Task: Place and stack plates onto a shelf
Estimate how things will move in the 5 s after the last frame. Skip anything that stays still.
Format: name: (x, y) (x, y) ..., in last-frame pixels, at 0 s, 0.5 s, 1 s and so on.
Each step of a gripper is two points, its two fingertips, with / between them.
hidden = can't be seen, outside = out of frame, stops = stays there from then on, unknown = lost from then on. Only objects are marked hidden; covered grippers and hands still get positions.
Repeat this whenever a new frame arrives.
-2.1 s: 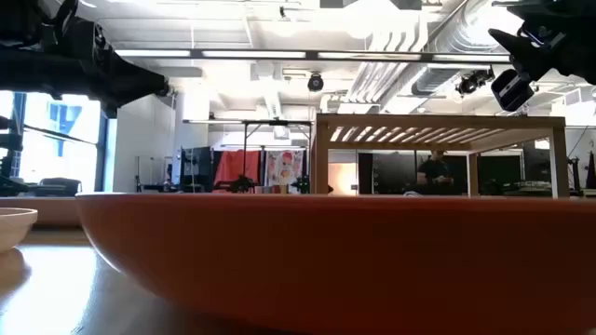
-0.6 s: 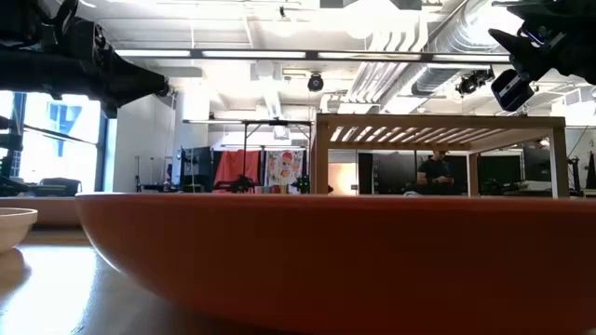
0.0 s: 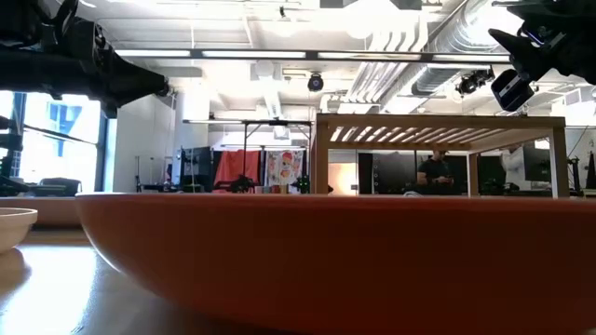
robot's left gripper: (165, 85)/(165, 80) (165, 85)/(165, 80) (165, 85)/(165, 80) (165, 82)/(165, 76) (164, 66)/(163, 57) (164, 65)/(163, 56) (154, 28)/(152, 18) (173, 4)/outside (187, 35)/(188, 27) (183, 47)/(185, 39) (175, 64)/(177, 57)
robot's right gripper: (507, 14)/(493, 31) (507, 14)/(493, 31) (507, 14)/(493, 31) (507, 14)/(493, 31) (505, 15)/(491, 32) (496, 19)/(484, 36) outside outside outside/(470, 12) (488, 43)/(490, 60) (516, 91)/(523, 103)

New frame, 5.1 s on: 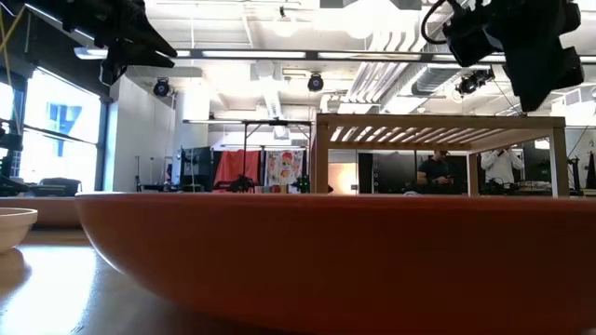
blue plate: hidden hidden hidden hidden hidden (549, 184) (531, 137) (507, 77) (485, 33) (470, 50) (456, 67)
robot's right gripper: (522, 99)/(529, 111) (522, 151)/(526, 158) (528, 192)/(530, 195) (528, 220)/(531, 219) (533, 222)/(533, 222) (523, 183)/(523, 183) (504, 108)/(504, 108) (487, 0)/(487, 0) outside outside (404, 39)/(404, 39)

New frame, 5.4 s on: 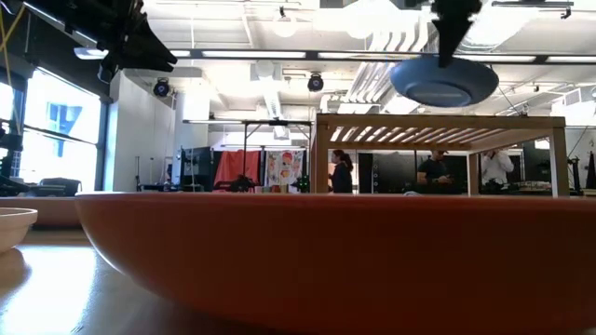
blue plate: (444, 81) (462, 103) (467, 110) stops
robot's left gripper: (174, 69)/(177, 63) (174, 69)/(177, 63) (174, 69)/(177, 63) (174, 69)/(177, 63) (173, 74)/(176, 69) (191, 64)/(194, 60) (188, 70)/(189, 64) (152, 96)/(155, 88) (137, 135)/(142, 129) (139, 170)/(145, 166) (147, 195)/(154, 192)
robot's right gripper: (443, 70)/(443, 70) (466, 101)/(466, 101) (466, 108)/(466, 108) (459, 112)/(459, 112) (443, 90)/(444, 90) (411, 24)/(414, 29) outside (388, 3)/(394, 14) (374, 35)/(379, 42) (372, 47)/(376, 53) (373, 47)/(376, 53)

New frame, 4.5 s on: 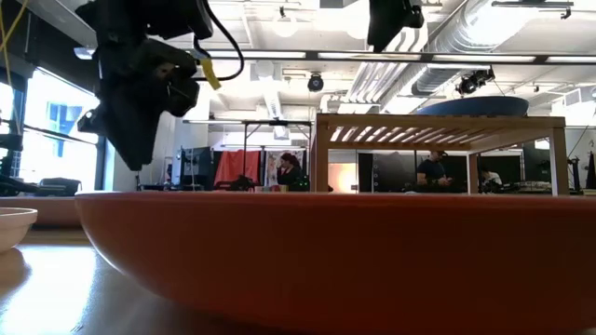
pale pink plate: (84, 212) (84, 212) (84, 212) (84, 212) (84, 212) (84, 209) (107, 188) (145, 154) (183, 109) (203, 96) (234, 75)
robot's left gripper: (139, 170)/(145, 166) (147, 195)/(154, 192) (145, 207)/(152, 205) (147, 210)/(155, 208) (141, 213)/(148, 211) (139, 210)/(139, 209) (147, 165)/(147, 165) (168, 123)/(168, 123) (184, 87)/(184, 87) (192, 80)/(192, 80) (213, 61)/(213, 61)
robot's right gripper: (372, 47)/(376, 53) (373, 47)/(376, 53) (375, 48)/(379, 53) (376, 48)/(380, 54) (376, 48)/(380, 54) (376, 48)/(380, 54) (366, 45)/(369, 51) (364, 47)/(367, 52) (359, 51)/(363, 55) (352, 59)/(357, 63) (348, 64)/(355, 68)

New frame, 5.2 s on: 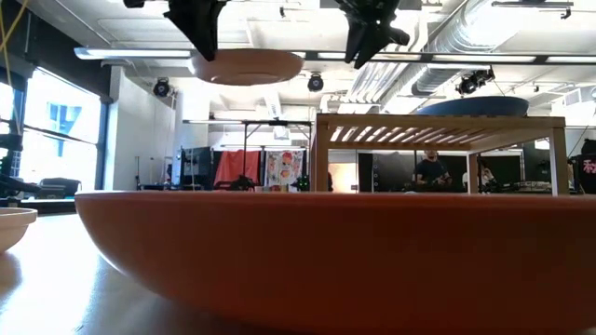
pale pink plate: (246, 67) (263, 63) (281, 59) (290, 56) (294, 54) (296, 54) (299, 55) (304, 60) (327, 60) (360, 55) (397, 54)
robot's left gripper: (214, 60)/(214, 60) (234, 55)/(234, 55) (242, 57)/(242, 57) (251, 54)/(251, 54) (253, 54)/(253, 54) (257, 51)/(256, 52) (257, 51)/(255, 52) (258, 52)/(251, 55) (253, 55)/(246, 56) (250, 57)/(243, 58) (247, 69)/(244, 70)
robot's right gripper: (347, 65)/(355, 69) (334, 59)/(344, 66) (331, 54)/(341, 62) (336, 55)/(347, 63) (342, 59)/(343, 60) (346, 60)/(346, 60) (346, 60)/(346, 60) (349, 62)/(349, 62) (357, 67)/(357, 67) (392, 57)/(392, 57) (438, 46)/(438, 46)

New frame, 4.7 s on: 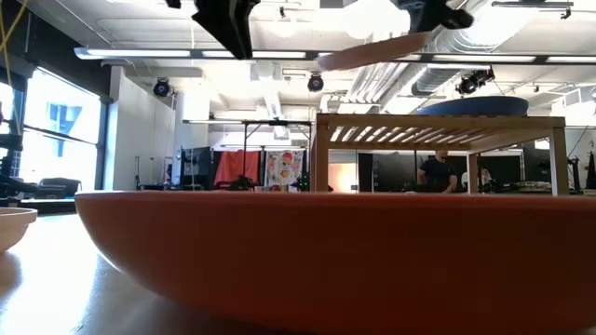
pale pink plate: (373, 53) (412, 54) (439, 63) (458, 82) (466, 95) (468, 100) (467, 103) stops
robot's left gripper: (250, 59)/(244, 60) (245, 75)/(243, 76) (244, 78)/(243, 78) (244, 77)/(244, 78) (244, 77)/(244, 78) (244, 77)/(244, 78) (245, 77)/(244, 78) (245, 77)/(244, 78) (244, 77)/(244, 78) (244, 77)/(244, 78) (220, 90)/(219, 89)
robot's right gripper: (410, 50)/(410, 50) (445, 41)/(445, 41) (476, 62)/(476, 62) (511, 74)/(511, 74) (516, 88)/(516, 88) (517, 93)/(517, 93) (517, 94)/(517, 94) (518, 95)/(518, 95) (511, 93)/(521, 95) (504, 82)/(515, 86) (448, 21)/(452, 32)

